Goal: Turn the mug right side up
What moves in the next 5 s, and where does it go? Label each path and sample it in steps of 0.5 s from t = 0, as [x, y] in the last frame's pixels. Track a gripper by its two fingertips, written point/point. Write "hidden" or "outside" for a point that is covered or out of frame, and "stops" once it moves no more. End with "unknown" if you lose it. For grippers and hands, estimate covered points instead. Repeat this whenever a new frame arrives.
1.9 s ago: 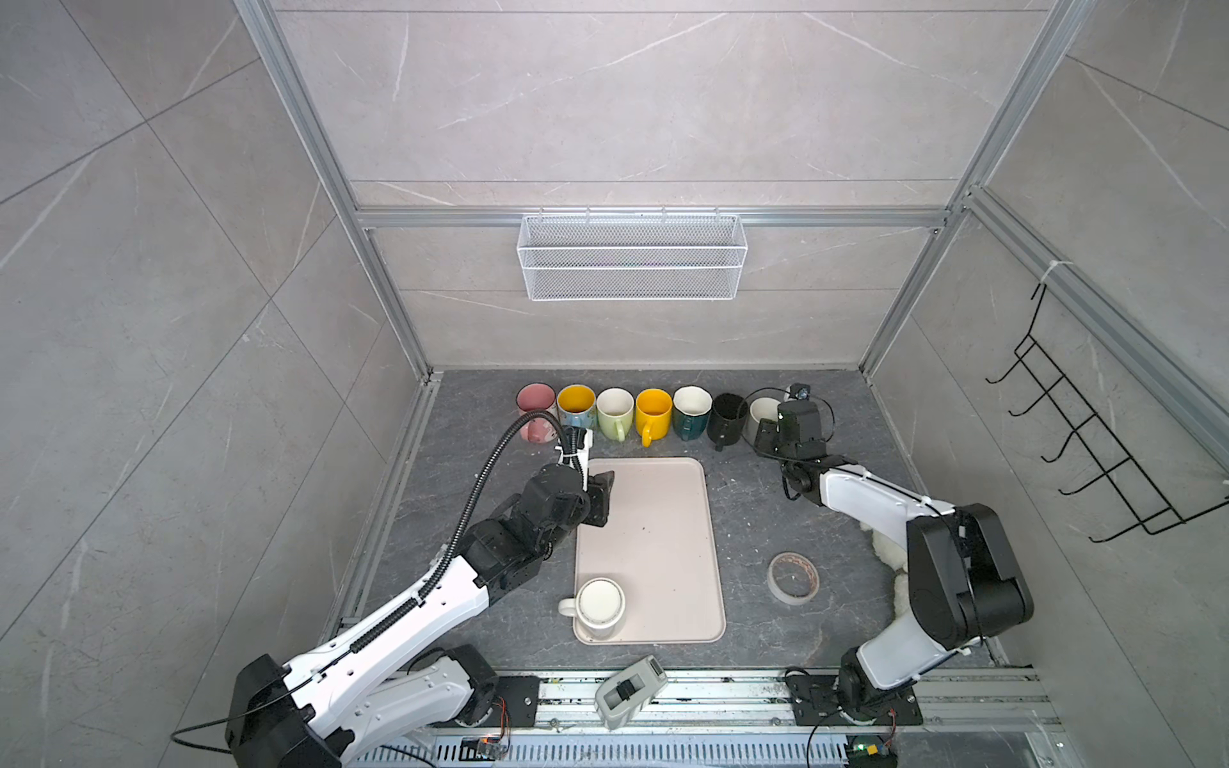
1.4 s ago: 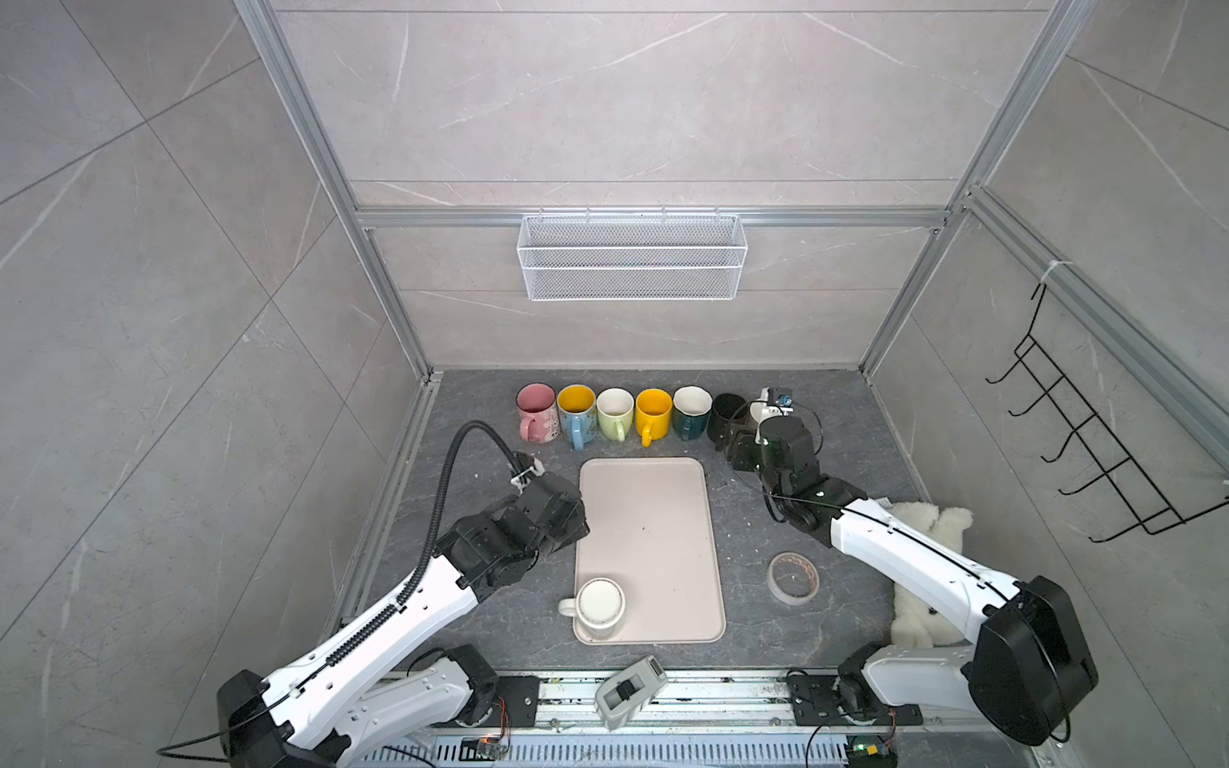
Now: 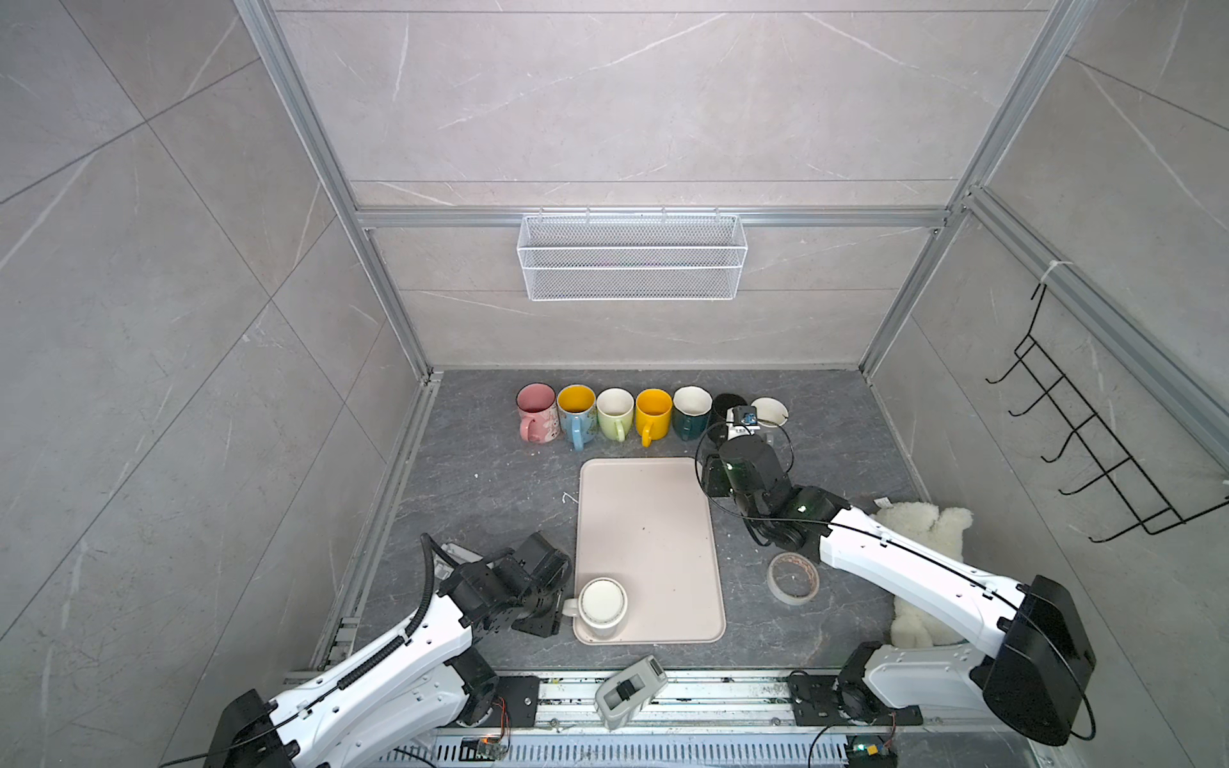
white mug with red interior: [599, 605] [603, 605] [604, 602] [606, 600] [606, 597] [599, 589] [592, 551] [598, 535] [610, 536] [620, 533] [625, 530]
left gripper: [566, 593]/[555, 630] [576, 593]/[566, 624] [579, 594]/[571, 619] [582, 593]/[576, 612] [583, 591]/[578, 606] [583, 573]/[578, 590] [591, 524]/[584, 542] [609, 508]/[602, 525] [628, 520]/[621, 537] [645, 532]/[637, 547] [654, 536]/[648, 550]
right gripper: [703, 492]/[709, 463] [703, 493]/[709, 465] [700, 495]/[705, 466] [699, 497]/[705, 468] [699, 498]/[705, 470] [699, 499]/[705, 470] [698, 499]/[702, 470] [689, 503]/[685, 473] [670, 504]/[657, 480] [657, 505]/[638, 487] [660, 510]/[641, 492]

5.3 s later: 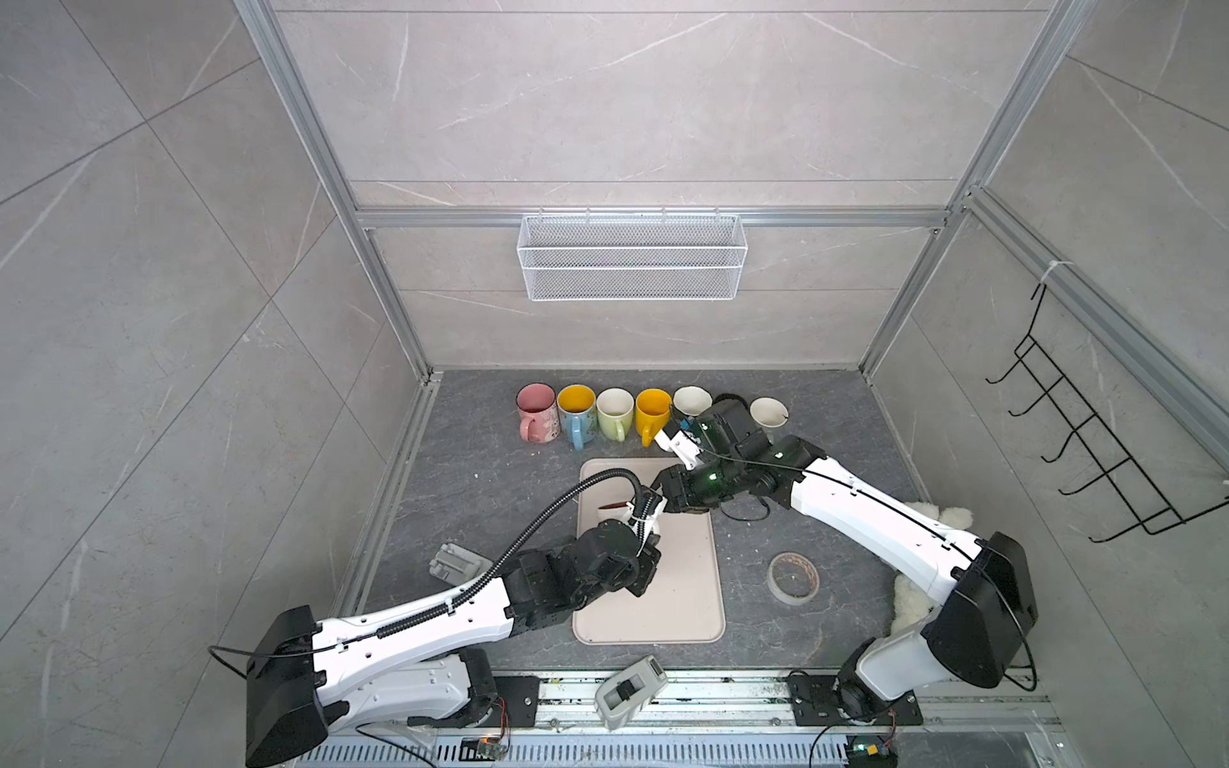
white mug with red interior: [624, 526] [631, 525] [638, 524] [639, 523] [639, 521] [624, 495] [582, 476] [555, 478] [545, 481] stops
left gripper: [657, 538]/[653, 551] [661, 539]/[660, 554] [664, 540]/[664, 555] [645, 537]/[651, 553] [621, 533]/[634, 552] [582, 515]/[595, 543] [550, 498]/[564, 534] [540, 485]/[553, 505] [536, 480]/[550, 499] stops
right gripper: [664, 515]/[645, 497] [667, 520]/[651, 504] [670, 525]/[657, 511] [664, 523]/[655, 512] [657, 520]/[651, 511] [641, 499]/[636, 492] [598, 482]/[592, 474] [573, 487]/[566, 476] [564, 492]/[556, 479] stops

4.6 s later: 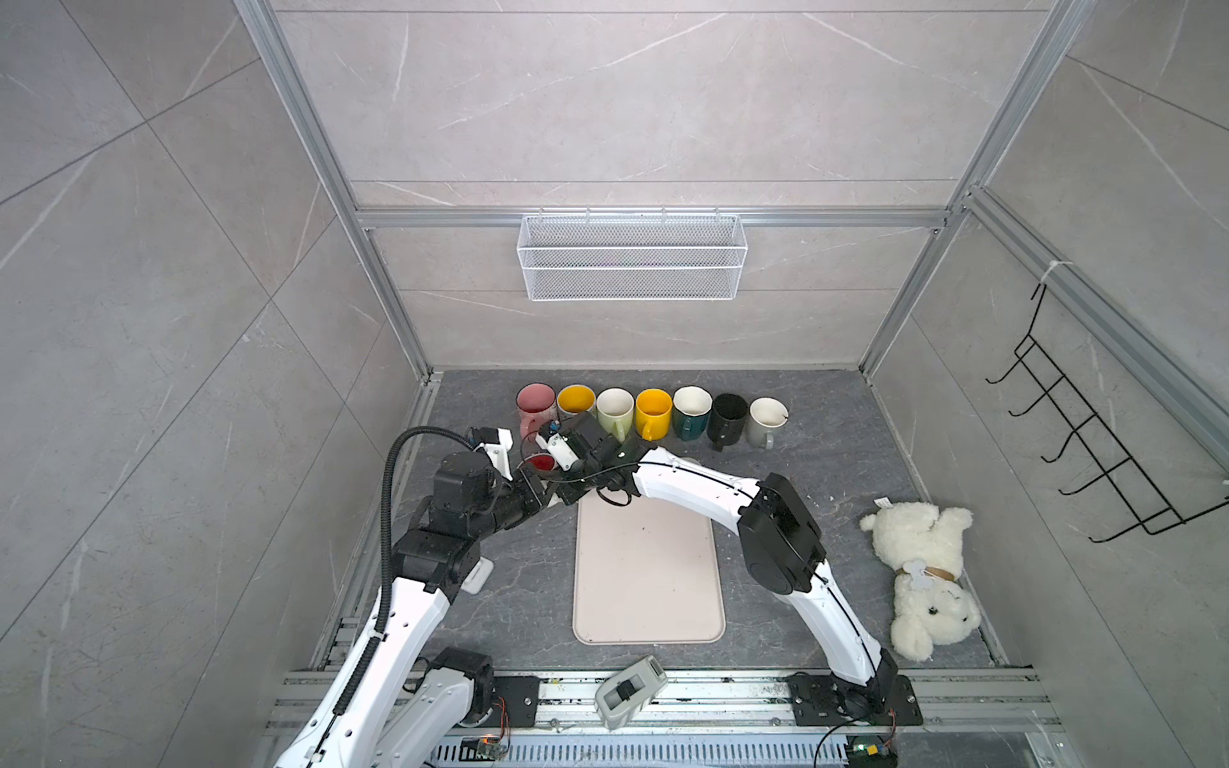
left gripper: [532, 480]/[545, 499] [528, 482]/[541, 503] [528, 482]/[541, 505] [528, 486]/[542, 508] [524, 480]/[536, 503] [505, 480]/[518, 503] [495, 494]/[515, 516] [497, 496]/[517, 519] [494, 492]/[512, 512] stops
right gripper: [561, 493]/[553, 480] [559, 493]/[551, 480] [557, 495]/[549, 482] [556, 509]/[547, 494] [593, 503]/[583, 479] [693, 495]/[685, 460] [769, 508]/[767, 474] stops

